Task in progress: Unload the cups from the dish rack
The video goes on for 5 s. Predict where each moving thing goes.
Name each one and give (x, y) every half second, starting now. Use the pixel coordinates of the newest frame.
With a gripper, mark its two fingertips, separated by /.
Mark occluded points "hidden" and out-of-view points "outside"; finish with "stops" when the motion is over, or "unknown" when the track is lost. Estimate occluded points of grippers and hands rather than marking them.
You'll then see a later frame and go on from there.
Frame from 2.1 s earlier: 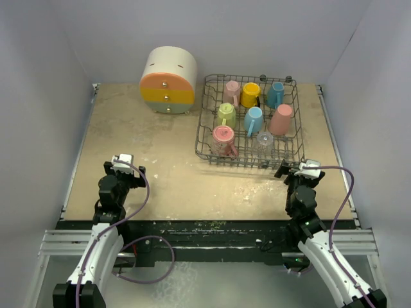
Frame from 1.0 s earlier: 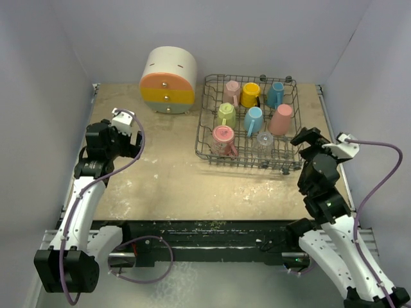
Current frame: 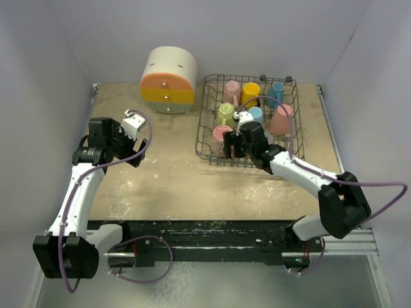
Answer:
pink patterned mug: (223, 141) (223, 141) (223, 139) (216, 131) (188, 126) (179, 140) (167, 150) (163, 153) (158, 155) (140, 150) (132, 131)
robot's left gripper: (125, 143)/(144, 156) (126, 143)/(145, 156) (127, 143)/(146, 156) (131, 142)/(149, 157) (139, 137)/(154, 158) (145, 136)/(157, 161) (147, 132)/(157, 153) (152, 140)/(154, 143) (148, 142)/(149, 144) (132, 142)/(134, 143) (122, 123)/(123, 124)
robot's right gripper: (224, 149)/(242, 145) (221, 152)/(231, 147) (226, 148)/(227, 148) (224, 131)/(226, 130) (194, 136)/(196, 136) (188, 147)/(189, 149) (177, 161)/(177, 162) (171, 160)/(170, 162) (190, 154)/(192, 164) (216, 146)/(231, 154) (234, 140)/(253, 147)

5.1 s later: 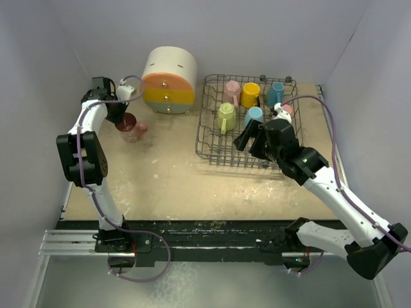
clear glass tumbler: hidden (264, 144) (264, 144) (264, 144) (264, 143) (258, 140) (230, 135) (198, 140) (175, 146) (163, 150) (161, 137)
robot's left gripper: (120, 121)/(121, 122) (113, 110)/(125, 116) (108, 98)/(128, 108) (130, 128)/(145, 137) (134, 131)/(148, 141) (135, 128)/(149, 140) (139, 125)/(151, 138) (150, 127)/(157, 146) (157, 129)/(161, 149) (158, 139)/(158, 141) (154, 131)/(155, 132)
robot's right gripper: (236, 140)/(255, 147) (234, 133)/(255, 137) (259, 128)/(282, 133) (254, 139)/(275, 141) (256, 140)/(272, 142) (260, 129)/(276, 131) (223, 125)/(239, 127) (196, 133)/(203, 139) (172, 140)/(173, 148) (165, 141)/(163, 149) (194, 133)/(199, 145)

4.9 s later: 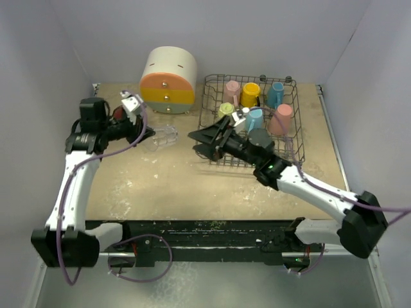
lime green mug: (226, 116) (226, 116) (226, 116) hidden hidden hidden hidden hidden (218, 102) (194, 115) (172, 143)
robot's left gripper: (154, 131)/(155, 132) (152, 133)/(153, 134) (150, 129)/(154, 133) (141, 110)/(158, 124) (140, 117)/(158, 131) (145, 131)/(160, 145) (145, 132)/(161, 146) (145, 132)/(161, 146) (145, 131)/(160, 147) (153, 129)/(163, 152) (157, 130)/(164, 157)
robot's right gripper: (189, 135)/(193, 146) (218, 138)/(233, 148) (228, 146)/(245, 156) (227, 136)/(249, 144) (213, 125)/(232, 126) (221, 128)/(234, 127) (221, 123)/(227, 123) (225, 123)/(226, 123) (221, 105)/(223, 106) (198, 127)/(200, 127) (176, 152)/(177, 154)

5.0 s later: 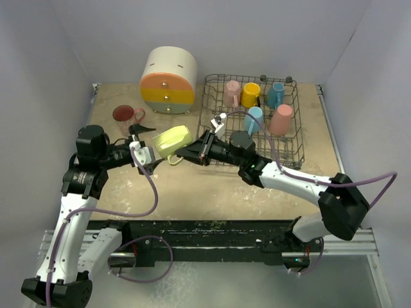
lime green mug: (172, 143) (173, 144) (177, 148) (174, 152) (169, 153) (168, 150) (135, 145) (117, 147) (115, 147) stops
robot's left gripper: (157, 130)/(164, 157) (157, 134)/(162, 160) (155, 130)/(160, 157) (155, 132)/(160, 157) (161, 138)/(164, 147) (161, 140)/(162, 141) (127, 141)/(127, 142) (111, 147)/(111, 148) (98, 137)/(114, 149) (82, 111)/(104, 124) (106, 121)/(125, 133)
robot's right gripper: (176, 152)/(177, 154) (177, 155)/(177, 156) (182, 158)/(182, 159) (180, 164)/(180, 165) (175, 164)/(174, 165) (178, 153)/(176, 163) (221, 124)/(234, 134) (238, 136)/(259, 144) (248, 132)/(271, 138) (246, 127)/(267, 130) (247, 128)/(260, 129)

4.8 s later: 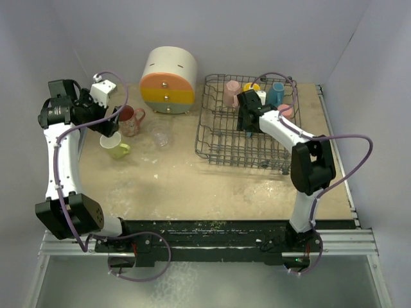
light blue mug: (254, 121) (254, 121) hidden (243, 107) (212, 120) (186, 137) (173, 143) (164, 148) (159, 151) (146, 158) (147, 160)
robot's left gripper: (98, 115)/(119, 127) (114, 124)/(131, 136) (121, 130)/(137, 144) (130, 134)/(144, 151) (148, 132)/(157, 155) (151, 129)/(159, 153) (152, 126)/(158, 148) (155, 132)/(158, 142) (155, 138)/(156, 140) (140, 153)/(141, 155) (142, 152)/(142, 154)
robot's right gripper: (245, 129)/(261, 130) (250, 129)/(257, 129) (253, 125)/(254, 125) (251, 113)/(252, 113) (219, 122)/(220, 122) (187, 148)/(187, 149) (177, 155)/(177, 156) (172, 160)/(172, 161) (178, 150)/(178, 160) (225, 123)/(241, 133) (239, 135)/(261, 143)

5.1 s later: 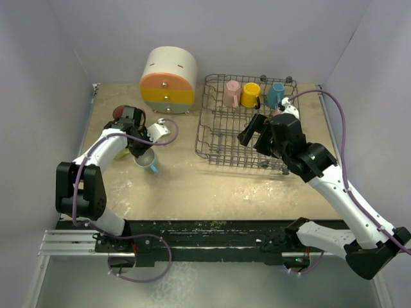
robot's left gripper: (142, 152)/(143, 154) (136, 137)/(146, 152) (132, 113)/(148, 132) (135, 118)/(149, 138) (139, 125)/(153, 144) (141, 129)/(155, 147) (146, 125)/(159, 144) (148, 126)/(161, 144) stops
robot's right gripper: (240, 135)/(262, 144) (251, 128)/(274, 137) (271, 114)/(293, 122) (273, 108)/(294, 114) (276, 111)/(296, 116) (279, 115)/(288, 118) (281, 97)/(291, 100) (273, 108)/(295, 112) (273, 113)/(294, 117) (276, 112)/(295, 116) (275, 116)/(291, 119)

